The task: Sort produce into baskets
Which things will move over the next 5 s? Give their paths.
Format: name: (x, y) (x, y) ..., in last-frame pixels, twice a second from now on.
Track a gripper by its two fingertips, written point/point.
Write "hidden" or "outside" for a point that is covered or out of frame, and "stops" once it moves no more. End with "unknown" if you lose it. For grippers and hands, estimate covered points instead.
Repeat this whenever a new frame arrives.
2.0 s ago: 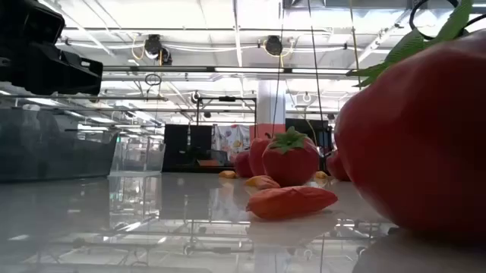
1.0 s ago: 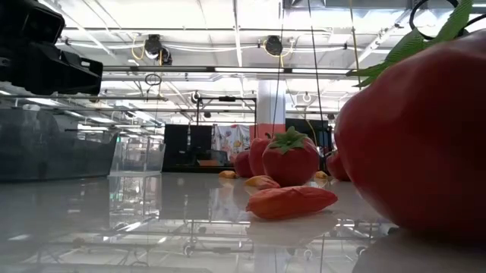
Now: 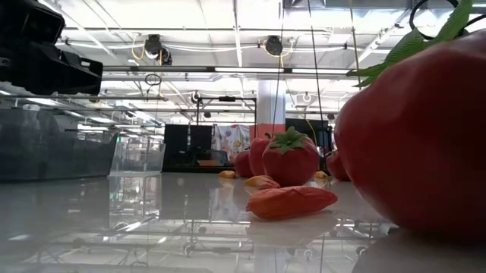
robot's left gripper: (95, 82)/(94, 81) (95, 81)/(94, 81) (95, 81)/(93, 81) (95, 81)/(93, 81) (101, 44)/(100, 44) (116, 1)/(115, 0) (142, 11)/(142, 10) (222, 24)/(222, 22) (279, 42)/(280, 36) (310, 82)/(314, 80) (310, 126)/(317, 131)
robot's right gripper: (385, 146)/(385, 146) (385, 146)/(385, 146) (385, 146)/(385, 146) (385, 146)/(385, 146) (371, 121)/(371, 121) (355, 65)/(355, 65) (350, 68)/(350, 68) (341, 50)/(341, 50) (326, 45)/(326, 45) (337, 57)/(337, 57) (350, 60)/(350, 60)

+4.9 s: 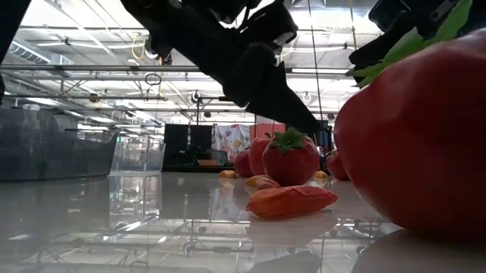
red tomato with green leaves: (291, 159) (291, 159) (286, 158) (284, 158) (223, 105) (169, 87) (133, 117) (128, 130) (133, 158) (139, 158) (143, 158)
robot's left gripper: (312, 124)/(318, 128) (305, 142)/(314, 141) (298, 164)/(304, 170) (299, 163)/(305, 169) (251, 84)/(251, 90) (176, 88)/(175, 93) (129, 125)/(139, 128) (127, 125)/(140, 129) (141, 124)/(153, 125) (181, 115)/(190, 108) (230, 134)/(228, 138)
robot's right gripper: (350, 60)/(350, 60) (343, 63)/(343, 63) (337, 62)/(337, 62) (337, 61)/(337, 61) (337, 61)/(337, 61) (336, 61)/(336, 61) (336, 59)/(336, 59) (336, 59)/(336, 59) (336, 59)/(336, 59) (335, 58)/(335, 58) (334, 53)/(334, 53)

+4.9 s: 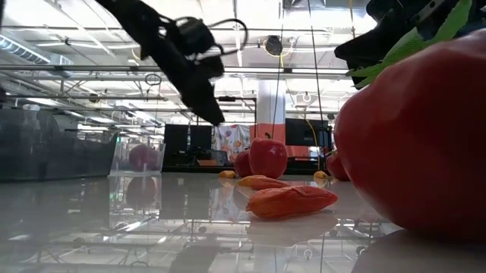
red tomato with green leaves: (248, 164) (247, 164) (246, 164) (246, 164) (238, 150) (201, 130) (151, 134) (129, 140) (129, 140) (129, 153) (128, 160)
robot's left gripper: (222, 127)/(225, 124) (247, 141)/(244, 150) (253, 157)/(249, 164) (250, 164)/(247, 171) (248, 154)/(246, 159) (196, 128)/(200, 128) (150, 134)/(157, 133) (125, 143)/(135, 143) (126, 143)/(138, 143) (123, 140)/(136, 142) (172, 121)/(184, 108)
robot's right gripper: (334, 53)/(334, 53) (334, 54)/(334, 54) (336, 61)/(336, 61) (337, 63)/(337, 63) (336, 62)/(336, 62) (336, 59)/(336, 59) (337, 64)/(337, 64) (339, 68)/(339, 68) (336, 62)/(336, 62) (336, 62)/(336, 62) (335, 56)/(335, 56)

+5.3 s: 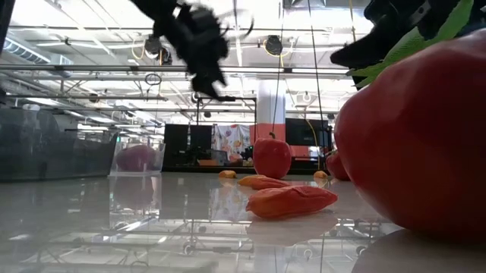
red tomato with green leaves: (342, 165) (342, 165) (342, 165) (342, 165) (342, 165) (342, 165) (307, 137) (241, 85) (173, 93) (142, 115) (131, 132)
robot's left gripper: (225, 101)/(228, 84) (297, 77)/(305, 72) (334, 130)/(353, 132) (341, 145)/(361, 148) (344, 159)/(363, 162) (343, 161)/(361, 164) (340, 134)/(356, 133) (248, 86)/(249, 80) (167, 97)/(169, 93) (122, 125)/(130, 126) (120, 127)/(130, 128)
robot's right gripper: (331, 61)/(331, 61) (385, 108)/(385, 108) (395, 113)/(395, 113) (394, 113)/(394, 113) (391, 110)/(391, 110) (391, 111)/(391, 111) (391, 111)/(391, 111) (381, 103)/(381, 103) (373, 94)/(373, 94) (368, 90)/(368, 90) (367, 89)/(367, 89)

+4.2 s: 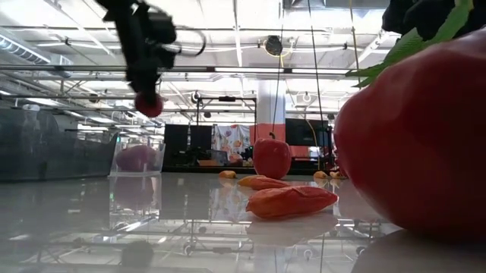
red tomato with green leaves: (149, 105) (138, 122) (127, 139) (116, 156) stops
robot's left gripper: (148, 109)/(154, 108) (119, 127)/(128, 128) (121, 127)/(130, 128) (141, 111)/(152, 105) (207, 38)/(204, 4) outside outside (318, 34)/outside (322, 30)/outside outside (463, 42)/outside
robot's right gripper: (370, 93)/(370, 93) (367, 89)/(367, 89) (367, 89)/(367, 89) (363, 83)/(363, 83) (340, 46)/(340, 46) (335, 4)/(335, 4) (357, 5)/(357, 5) (331, 31)/(331, 31) (348, 44)/(348, 44) outside outside

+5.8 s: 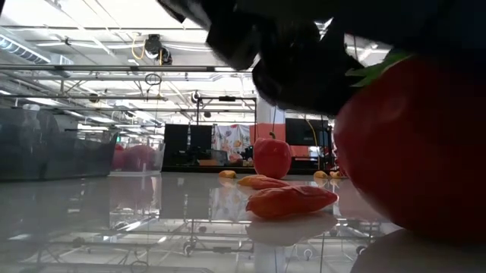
red tomato with green leaves: (434, 135) (434, 137) (434, 141) (309, 55) (237, 43) (201, 79) (164, 115) (149, 138) (149, 153) (149, 159) (149, 159)
robot's left gripper: (428, 122)/outside (422, 128)/outside (422, 132)/outside (341, 6)/outside (206, 53)/(208, 48) (158, 107)/(169, 109) (146, 126)/(160, 127) (145, 137)/(161, 139) (144, 136)/(161, 139) (150, 107)/(164, 107) (149, 82)/(162, 71)
robot's right gripper: outside outside outside outside outside outside (323, 18)/(323, 18) outside outside outside (292, 34)/(292, 34)

